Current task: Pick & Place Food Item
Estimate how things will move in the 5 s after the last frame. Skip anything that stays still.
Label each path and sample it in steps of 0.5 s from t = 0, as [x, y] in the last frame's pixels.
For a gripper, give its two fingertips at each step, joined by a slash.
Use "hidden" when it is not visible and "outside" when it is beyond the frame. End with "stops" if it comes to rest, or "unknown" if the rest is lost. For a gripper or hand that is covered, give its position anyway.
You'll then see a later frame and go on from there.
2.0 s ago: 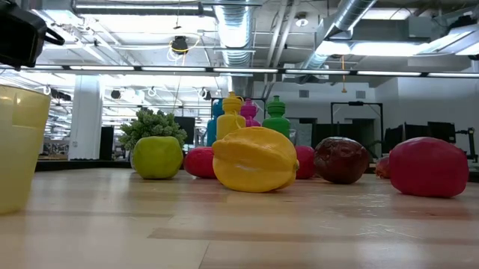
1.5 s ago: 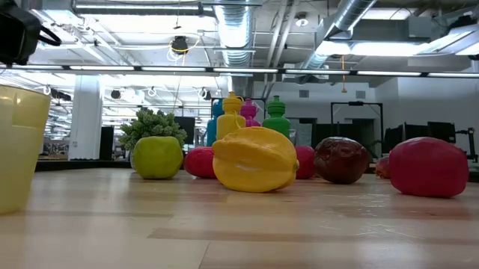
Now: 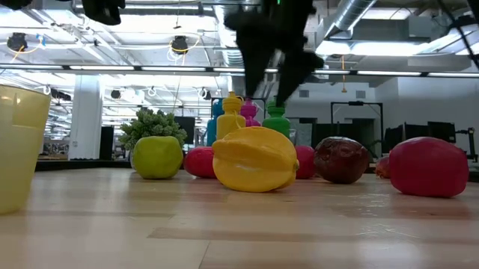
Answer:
yellow star fruit: [254, 159] [254, 159] [253, 159] [251, 159] [244, 157] stops
tuna can: hidden hidden hidden hidden hidden hidden hidden [228, 170] [228, 170] hidden [267, 150]
robot's left gripper: outside outside outside outside [139, 34]/outside [138, 61]/[145, 8] [161, 85]/[173, 38] [164, 67]/[172, 16] stops
robot's right gripper: [253, 106]/[280, 112] [263, 166]/[281, 162] [266, 173]/[268, 173] [265, 165]/[266, 165] [257, 136]/[257, 136] [247, 116]/[247, 116] [246, 101]/[246, 101] [246, 136]/[263, 141] [250, 165]/[265, 169] [256, 170]/[259, 171] [274, 183]/[274, 183]

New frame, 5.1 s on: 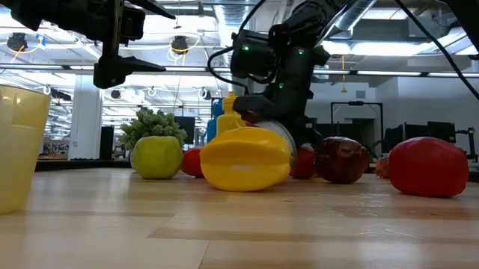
yellow star fruit: [245, 159] [215, 159] stops
tuna can: [267, 150] [268, 170] [271, 174] [271, 174] [273, 174] [270, 166] [264, 154] [255, 138] [238, 108] [230, 92] [206, 68]
robot's left gripper: [166, 67]/[175, 18] [166, 67]/[175, 19] [167, 71]/[177, 24] [169, 70]/[179, 24] [169, 70]/[179, 24] [169, 72]/[179, 25] [179, 87]/[190, 39] [188, 107]/[202, 60] [199, 119]/[213, 73] [238, 112]/[251, 64] [232, 96]/[238, 77]
robot's right gripper: [273, 183]/[273, 183] [273, 177]/[273, 177] [282, 149]/[294, 153] [291, 171]/[298, 173] [297, 179]/[298, 179] [288, 160]/[288, 160] [280, 149]/[280, 149] [272, 130]/[272, 130] [258, 100]/[258, 100] [254, 92]/[254, 92] [259, 88]/[259, 89]

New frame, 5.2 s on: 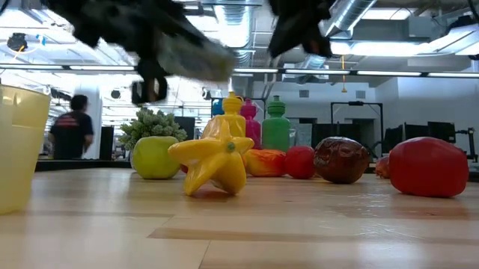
tuna can: [196, 58] [0, 46] hidden hidden hidden hidden hidden hidden hidden hidden hidden
robot's left gripper: [206, 68]/[210, 46] outside outside outside outside outside outside outside outside outside outside
robot's right gripper: [271, 62]/[272, 64] [299, 42]/[300, 43] [294, 66]/[295, 67] [293, 61]/[293, 62] stops

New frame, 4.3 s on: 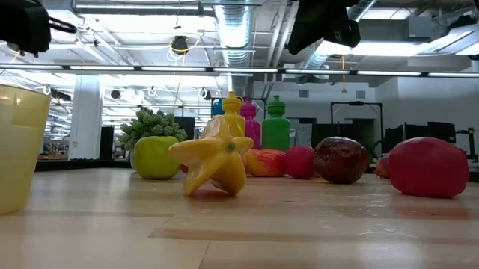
robot's right gripper: [293, 61]/[293, 62] [294, 59]/[295, 60] [293, 61]/[293, 62] [295, 60]/[295, 61] [296, 61]/[296, 61] [296, 60]/[296, 61] [296, 60]/[296, 61] [297, 60]/[297, 61] [299, 61]/[299, 61] [284, 24]/[289, 37] [264, 1]/[274, 22]

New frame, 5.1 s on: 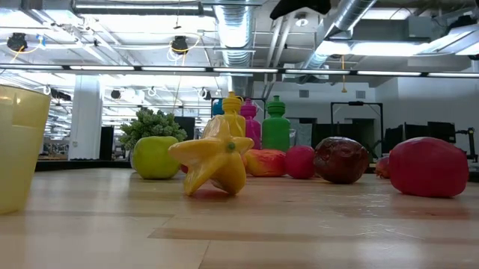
green apple: [157, 158] [157, 158] [157, 158] [157, 158] [157, 158] [157, 158] [157, 158] [157, 158] [158, 154] [162, 138] [166, 121]
robot's left gripper: outside outside outside outside outside outside [110, 23]/[110, 23] [112, 26]/[112, 26] [112, 26]/[112, 26] [112, 26]/[112, 26] [111, 20]/[111, 20]
robot's right gripper: [263, 3]/[273, 23] [260, 7]/[270, 24] [260, 2]/[270, 21] [266, 8]/[276, 27] [266, 21]/[274, 35] [245, 38]/[256, 51] [169, 82]/[186, 90] [142, 135]/[161, 135] [147, 145]/[165, 144] [159, 159]/[172, 157] [162, 145]/[174, 145]

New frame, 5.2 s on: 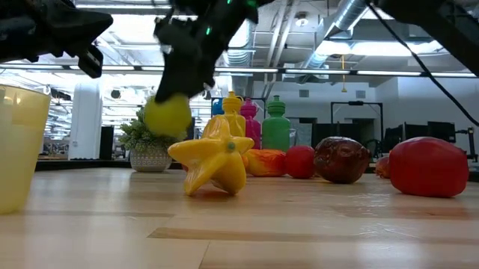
robot's left gripper: [111, 19]/[111, 19] [95, 31]/[95, 31] [96, 36]/[96, 36] [96, 37]/[96, 37] [96, 36]/[96, 36] [95, 39]/[95, 39] [100, 44]/[100, 44] stops
robot's right gripper: [161, 111]/[173, 116] outside/[188, 5] outside outside outside outside outside outside outside [384, 20]/[402, 51] [252, 97]/[290, 125]

